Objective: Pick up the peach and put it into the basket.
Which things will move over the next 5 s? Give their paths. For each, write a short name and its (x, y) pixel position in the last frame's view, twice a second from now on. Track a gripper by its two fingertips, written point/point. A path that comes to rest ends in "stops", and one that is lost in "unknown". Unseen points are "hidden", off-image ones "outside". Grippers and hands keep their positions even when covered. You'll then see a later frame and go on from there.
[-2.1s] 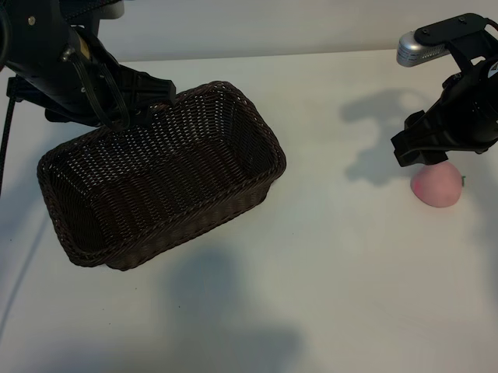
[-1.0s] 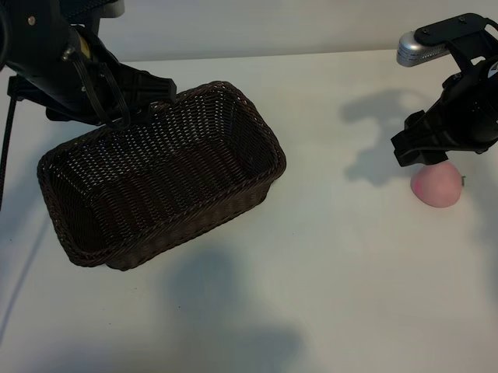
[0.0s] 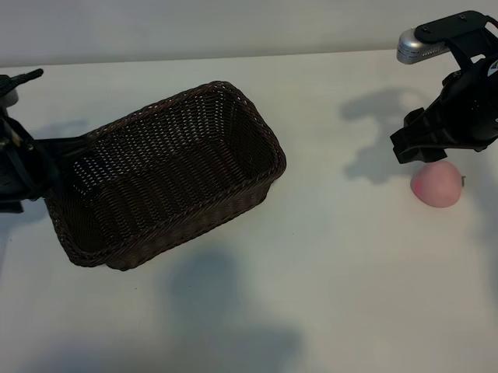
dark brown wicker basket: (161, 176) (161, 176) (161, 176) (161, 175) (165, 176) (179, 178) (198, 179) (213, 180) (218, 150) (237, 121) (248, 114)
left gripper: (19, 211)/(75, 194) (46, 219)/(98, 198) (42, 220)/(93, 199) (62, 227)/(111, 208) (66, 229)/(110, 214) (75, 224)/(105, 215) (93, 214)/(120, 205) (101, 194)/(125, 186) (103, 170)/(127, 162) (125, 149)/(146, 141) (140, 137)/(159, 130)

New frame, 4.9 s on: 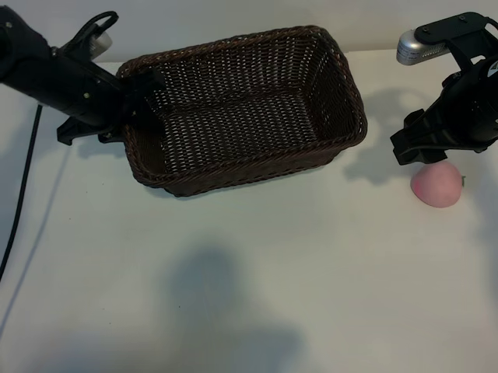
dark brown wicker basket: (243, 111) (265, 122) (276, 138) (278, 133) (280, 129) (279, 134) (277, 137) stops
left gripper: (135, 140)/(154, 132) (158, 129)/(177, 125) (173, 141)/(190, 138) (174, 144)/(191, 140) (175, 146)/(191, 142) (174, 147)/(191, 143) (172, 148)/(190, 144) (158, 150)/(195, 141) (120, 110)/(167, 105) outside outside

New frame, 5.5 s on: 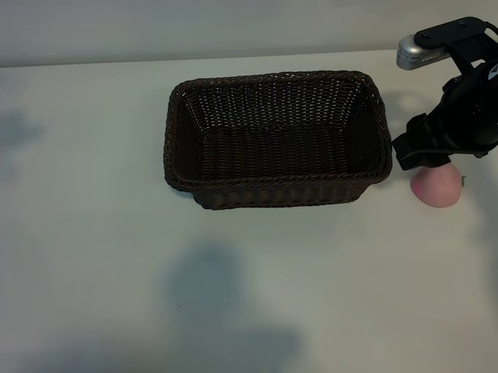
pink peach: (437, 183) (437, 183) (437, 183) (437, 183) (437, 183) (437, 183) (437, 183) (437, 183) (438, 186) (452, 146) (425, 116)
right gripper: (430, 166)/(414, 133) (430, 168)/(415, 135) (431, 169)/(415, 136) (431, 169)/(415, 136) (430, 168)/(415, 134) (426, 162)/(427, 131) (415, 172)/(433, 148) (424, 180)/(445, 160) (437, 182)/(442, 164) (455, 142)/(455, 123) (429, 110)/(428, 93)

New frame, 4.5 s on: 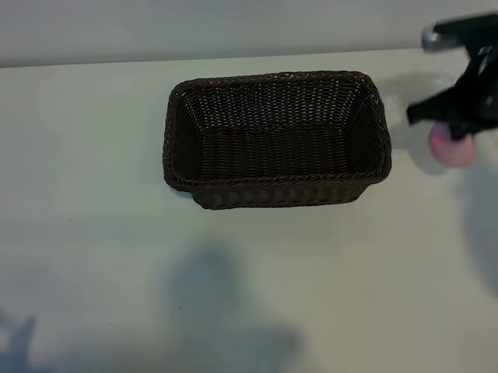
pink peach: (452, 144) (423, 115) (379, 95) (311, 117) (282, 132) (278, 138) (275, 144) (274, 148) stops
right gripper: (456, 140)/(455, 121) (428, 109)/(427, 92) (385, 87)/(382, 72) (315, 109)/(313, 95) (285, 126)/(284, 111) (281, 117)/(283, 99) (281, 104)/(285, 82) (281, 95)/(287, 70) outside outside outside

